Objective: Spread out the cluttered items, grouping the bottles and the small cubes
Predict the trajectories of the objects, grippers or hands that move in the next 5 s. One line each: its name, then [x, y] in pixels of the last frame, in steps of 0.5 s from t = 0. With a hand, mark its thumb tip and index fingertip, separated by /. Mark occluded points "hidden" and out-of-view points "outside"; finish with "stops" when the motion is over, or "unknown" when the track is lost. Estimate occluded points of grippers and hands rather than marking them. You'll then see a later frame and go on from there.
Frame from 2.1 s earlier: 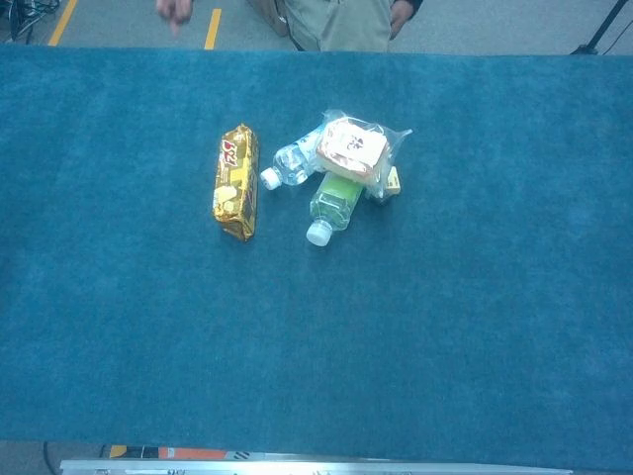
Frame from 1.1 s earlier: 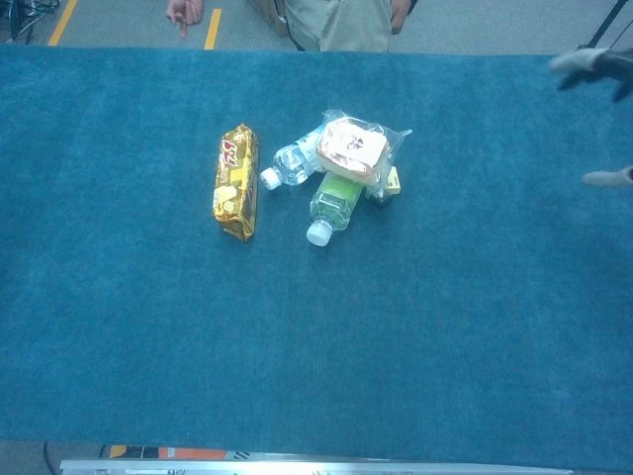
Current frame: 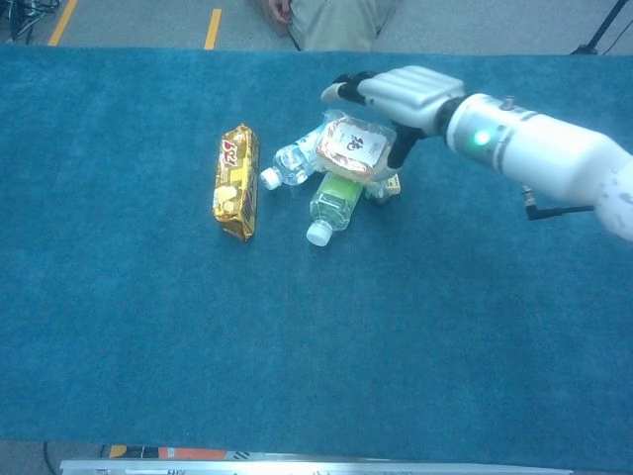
bagged sandwich bread: [355, 151] [364, 158] [365, 158] [342, 252] [339, 304] [330, 314] stops
right robot hand: [372, 178]/[322, 98] [356, 188]/[325, 140] [347, 183]/[320, 135] [339, 288]/[293, 240] [344, 337]/[286, 294] [354, 324]/[272, 269] [366, 259]/[294, 194] [399, 211]/[341, 146] [441, 189]/[400, 132] [443, 191]/[412, 145] [422, 193]/[398, 153]
human hand on the left: [288, 16]/[284, 24] [284, 10]/[280, 20] outside outside [285, 9]/[279, 17] [289, 31]/[285, 40] [287, 43]/[281, 51] [227, 36]/[221, 47] [176, 15]/[165, 24] [168, 12]/[152, 9] [169, 20]/[153, 13]
human hand on the right: outside outside outside outside outside outside outside outside [385, 0]/[377, 7] [402, 0]/[395, 6] [408, 0]/[403, 7]

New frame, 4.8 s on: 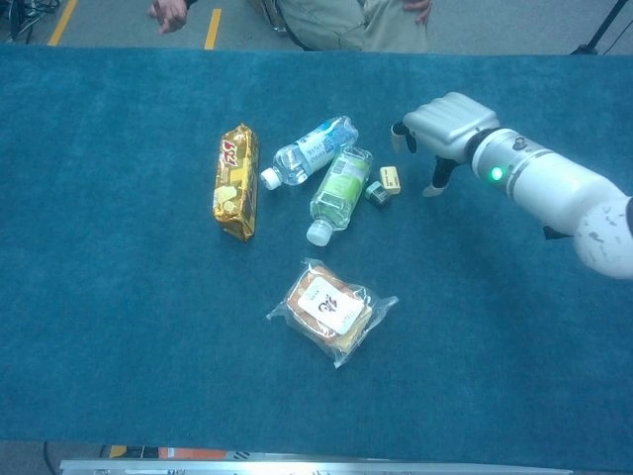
small yellow eraser block: [390, 180] [390, 180] [390, 180] [390, 180] [389, 180] [391, 180] [400, 167] [406, 157] [409, 150] [409, 150] hidden
right robot hand: [425, 193]/[398, 150] [418, 192]/[399, 157] [411, 193]/[397, 161] [404, 194]/[390, 163] [397, 195]/[383, 165] [397, 194]/[386, 166] [404, 181]/[396, 152] [415, 169]/[407, 138] [425, 163]/[416, 129] [414, 189]/[401, 157] [407, 204]/[389, 173]
human hand on the left: [168, 24]/[151, 14] [171, 13]/[156, 12] [177, 18]/[166, 30] outside outside outside outside outside outside outside outside

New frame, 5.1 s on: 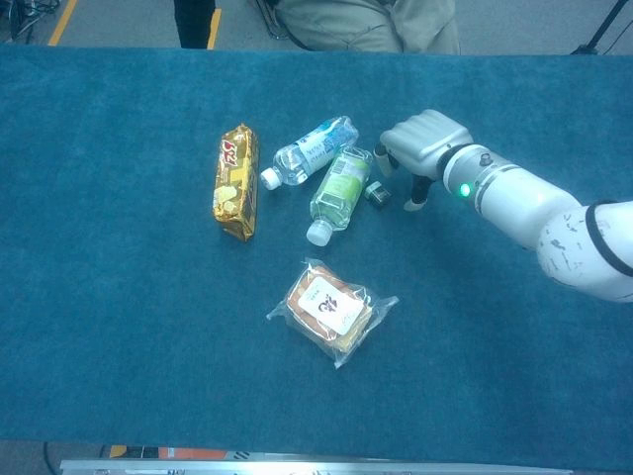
left robot hand: outside outside outside outside outside [1, 180]/[31, 126] [95, 183]/[135, 130] [173, 201]/[225, 151] [203, 213]/[254, 176] [210, 219]/[262, 192] [207, 223]/[259, 200]
right robot hand: [405, 207]/[388, 175] [375, 199]/[350, 161] [369, 208]/[338, 174] [350, 216]/[312, 178] [369, 202]/[325, 155] [435, 171]/[394, 112] [524, 164]/[485, 97] [559, 177]/[520, 106] [571, 181]/[534, 110] [583, 179]/[548, 107] [587, 177]/[553, 104]

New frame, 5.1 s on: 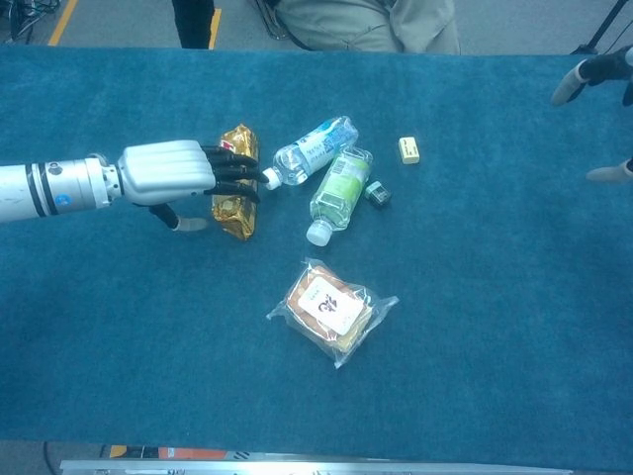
gold biscuit pack: [236, 182] [236, 180] [229, 178] [201, 176] [132, 184] [101, 215] [104, 240] [144, 274] [182, 316] [207, 315] [206, 306]
left robot hand: [206, 224]/[258, 201] [212, 223]/[243, 207] [210, 219]/[228, 207] [189, 214]/[199, 204] [137, 210]/[142, 197] [107, 240]/[111, 226] [110, 268]/[114, 254] [144, 301]/[150, 287] [173, 352]/[180, 339] [201, 357]/[238, 337] [193, 353]/[260, 321]
right robot hand: [587, 176]/[554, 103] [587, 174]/[555, 101] [591, 171]/[560, 97] [585, 168]/[556, 94] [572, 170]/[542, 98] [562, 174]/[531, 103] [560, 176]/[529, 107] [556, 171]/[526, 102] [554, 169]/[524, 101] [564, 175]/[536, 107] [564, 176]/[536, 110]

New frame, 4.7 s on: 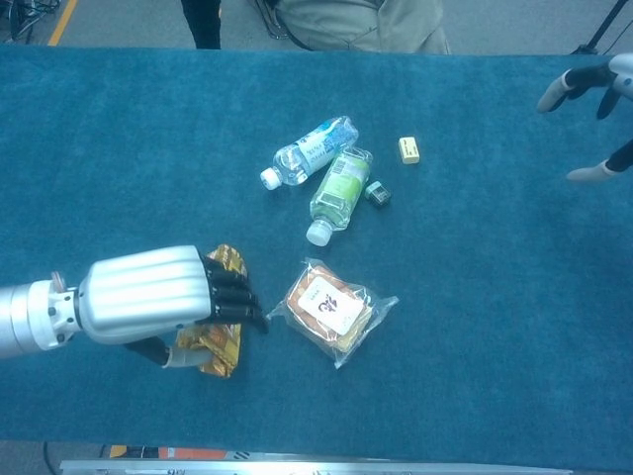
gold biscuit pack: [213, 311] [202, 302] [192, 297] [182, 288] [174, 281] [172, 283] [168, 292] stops
left robot hand: [209, 356]/[266, 331] [182, 351]/[256, 315] [160, 346]/[245, 307] [145, 335]/[228, 293] [133, 325]/[216, 280] [130, 313]/[215, 263] [130, 276]/[210, 217] [146, 225]/[202, 149] [125, 206]/[168, 125] [85, 205]/[128, 120] [45, 206]/[83, 115]
right robot hand: [568, 176]/[540, 110] [562, 176]/[534, 110] [560, 175]/[533, 109] [559, 175]/[532, 109] [558, 174]/[531, 108] [558, 172]/[532, 107] [558, 171]/[533, 106] [558, 167]/[533, 101] [537, 167]/[504, 100] [476, 183]/[420, 123] [401, 209]/[330, 164]
human hand on the left: outside outside outside outside outside outside outside [227, 45]/[220, 51] [212, 30]/[203, 36] [184, 5]/[173, 9] outside

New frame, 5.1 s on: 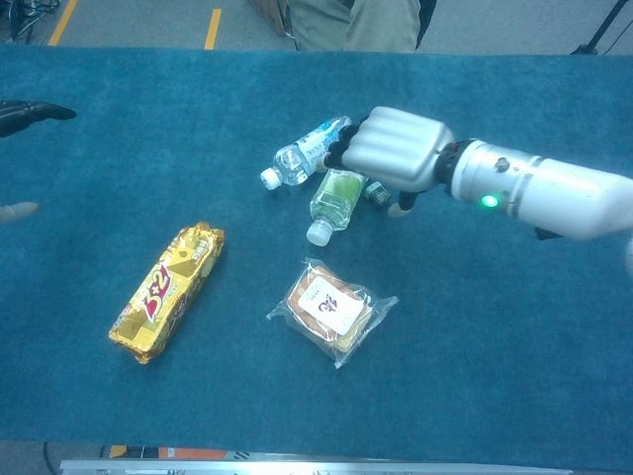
green-label bottle: [339, 193] [339, 193] [339, 193] [337, 198] [311, 192] [273, 177] [251, 177] [238, 180] [208, 190] [189, 192] [189, 192]
blue-label water bottle: [312, 152] [312, 152] [312, 152] [312, 152] [307, 148] [302, 142] stops
left robot hand: [38, 207]/[75, 115] [29, 215]/[67, 121] [30, 221]/[73, 128] [30, 227]/[75, 133] [26, 229]/[73, 134] [24, 230]/[71, 135] [22, 232]/[69, 135] [23, 232]/[71, 135] [27, 232]/[76, 135] [50, 231]/[99, 140] [98, 219]/[145, 137]
right robot hand: [390, 213]/[320, 171] [367, 218]/[305, 178] [359, 222]/[300, 186] [348, 227]/[296, 194] [319, 221]/[280, 187] [283, 200]/[254, 158] [261, 198]/[236, 151] [268, 195]/[221, 134] [298, 171]/[237, 91] [367, 133]/[312, 39] [475, 126]/[439, 31]
human hand on the left: outside [178, 9]/[158, 8] [204, 32]/[195, 42] outside outside outside outside outside [226, 48]/[216, 54] [256, 48]/[248, 54] [299, 48]/[289, 53]

